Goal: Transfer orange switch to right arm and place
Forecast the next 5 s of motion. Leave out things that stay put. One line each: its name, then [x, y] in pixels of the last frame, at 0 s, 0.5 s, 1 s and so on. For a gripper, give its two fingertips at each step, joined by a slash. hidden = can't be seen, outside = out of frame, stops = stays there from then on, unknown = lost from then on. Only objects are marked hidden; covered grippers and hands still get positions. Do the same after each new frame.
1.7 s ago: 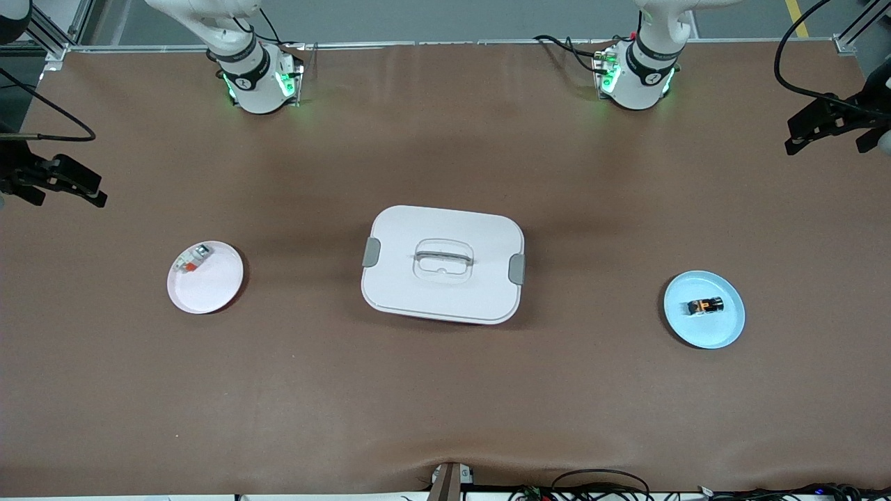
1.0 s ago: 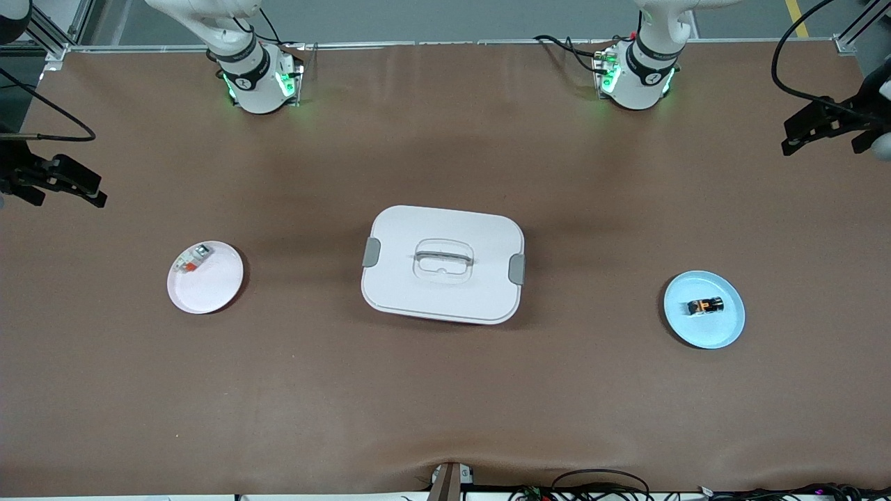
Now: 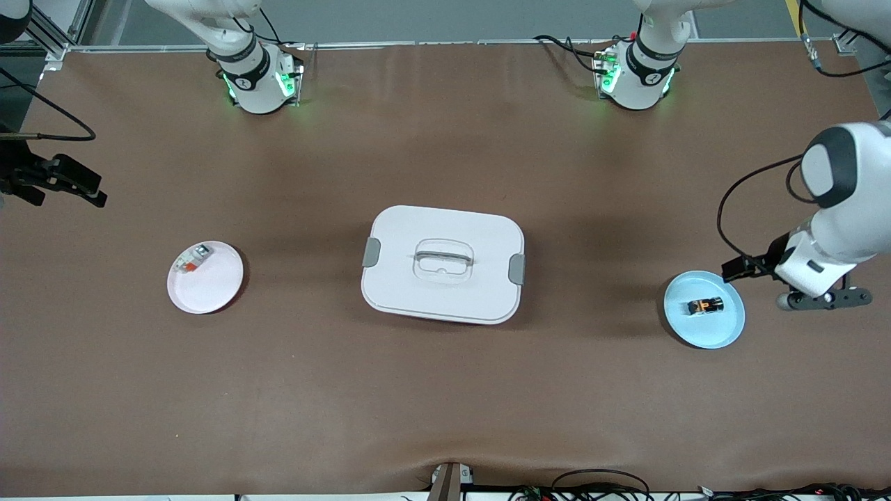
robot's left gripper: [727, 279]/[771, 275] [703, 301]/[743, 298] [692, 310]/[730, 308] [685, 309]/[722, 307] [689, 308]/[727, 307] [689, 312]/[725, 305] [689, 315]/[724, 306] [687, 316]/[721, 306] [688, 317]/[721, 306] [691, 319]/[715, 309] [690, 306]/[718, 297]
robot's right gripper: [45, 201]/[102, 202] [45, 201]/[102, 202] [45, 201]/[102, 202] [45, 201]/[102, 202] [45, 201]/[102, 202] [45, 201]/[103, 202] [45, 201]/[103, 202] [42, 201]/[100, 202] [36, 200]/[95, 202] [38, 201]/[97, 202] [85, 200]/[144, 197]

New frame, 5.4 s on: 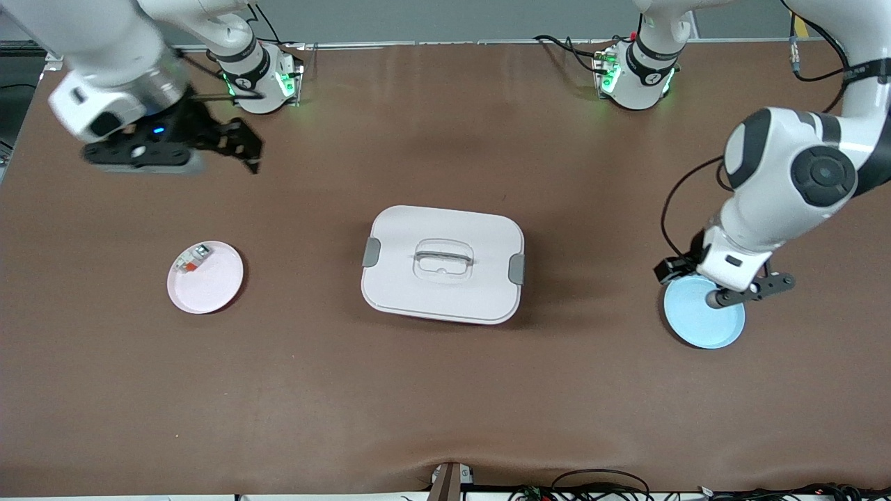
black and orange switch: [670, 269] [574, 231] [493, 199] [447, 186] [431, 186] [426, 185] [424, 185] [422, 185] [413, 186] [354, 196] [294, 207]
robot's left gripper: [661, 280]/[693, 271] [565, 245]/[595, 232] [481, 204]/[507, 186] [437, 193]/[460, 170] [425, 200]/[445, 174] [421, 198]/[441, 172] [417, 195]/[437, 169] [414, 198]/[434, 172] [413, 197]/[433, 171] [394, 184]/[415, 158] [386, 196]/[412, 163]
robot's right gripper: [199, 168]/[254, 169] [327, 149]/[378, 148] [384, 176]/[423, 176] [398, 177]/[432, 179] [406, 169]/[440, 172] [408, 175]/[441, 177] [411, 181]/[443, 185] [424, 185]/[439, 187] [423, 184]/[438, 186] [404, 169]/[421, 172] [320, 188]/[339, 182]

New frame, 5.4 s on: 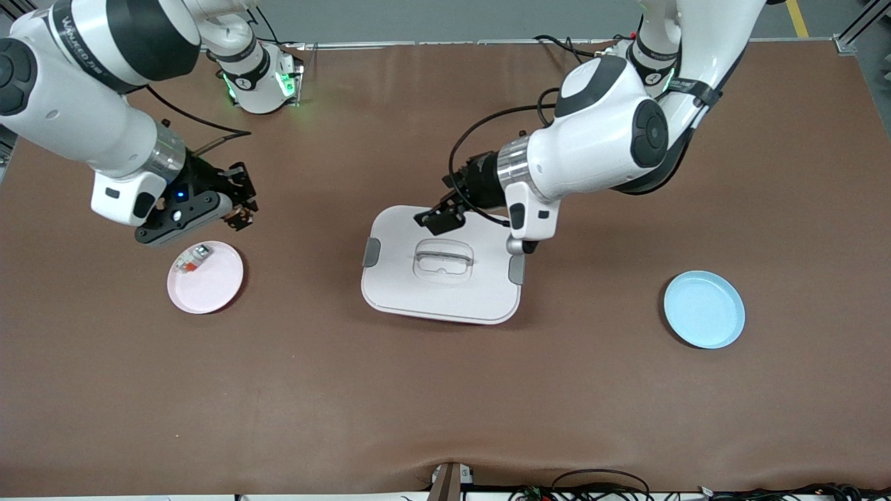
black and orange switch: [241, 216] [212, 242] [192, 269] [187, 282] [185, 285] [186, 283] [197, 278] [202, 276] [208, 276] stops
robot's left gripper: [420, 220]/[445, 184] [515, 272]/[541, 240] [631, 278]/[674, 254] [714, 245]/[770, 230] [771, 177]/[832, 170] [766, 168]/[826, 161] [766, 169]/[826, 162] [764, 175]/[823, 168] [768, 177]/[827, 169] stops
robot's right gripper: [233, 217]/[253, 207] [195, 240]/[214, 227] [181, 277]/[197, 261] [180, 290]/[192, 274] [174, 293]/[184, 276] [178, 291]/[187, 275] [193, 284]/[201, 269] [196, 284]/[203, 268] [206, 284]/[212, 270] [207, 285]/[214, 270] [201, 294]/[215, 261]

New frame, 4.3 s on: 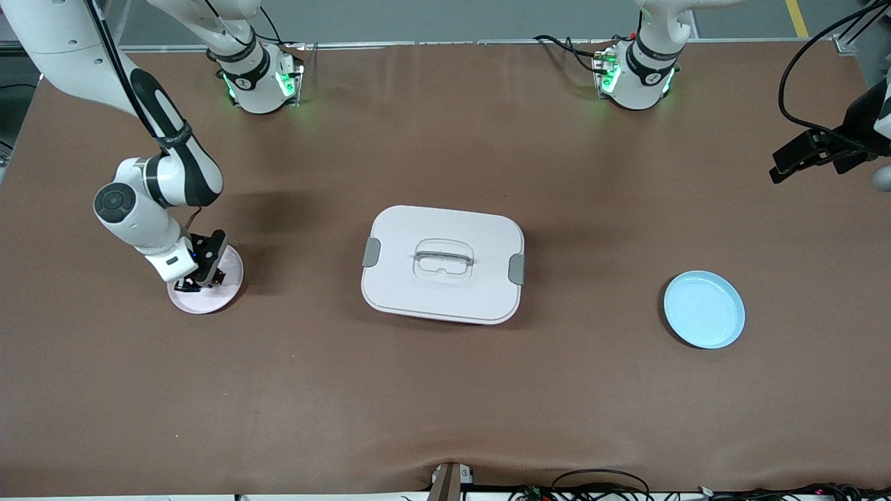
robot's right gripper: [207, 285]/[213, 271] [205, 290]/[217, 263] [192, 293]/[209, 260] [175, 296]/[209, 272] [152, 296]/[196, 285] [131, 297]/[178, 287] [110, 275]/[160, 268] [104, 258]/[153, 253] [96, 238]/[147, 236] [84, 233]/[136, 231] [75, 226]/[128, 225]

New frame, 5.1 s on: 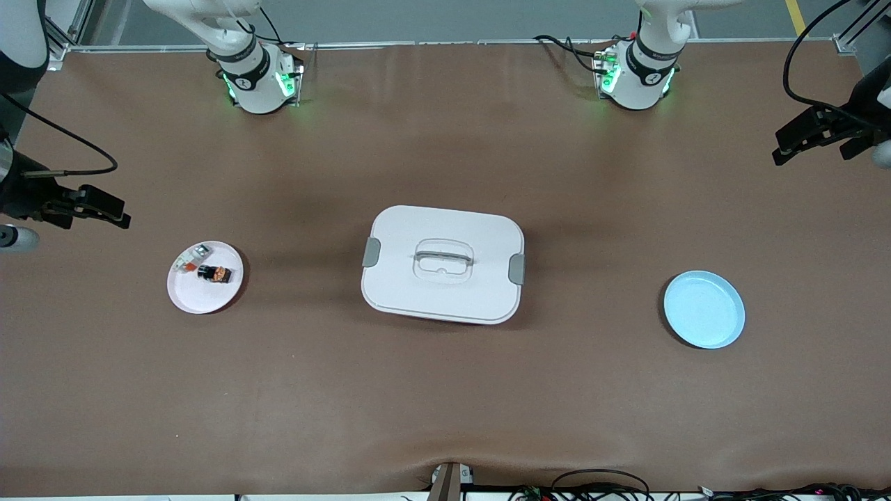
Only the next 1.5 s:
robot's right gripper: [73, 224]/[127, 224] [68, 216]/[122, 218] [59, 208]/[112, 211] [54, 203]/[108, 207]

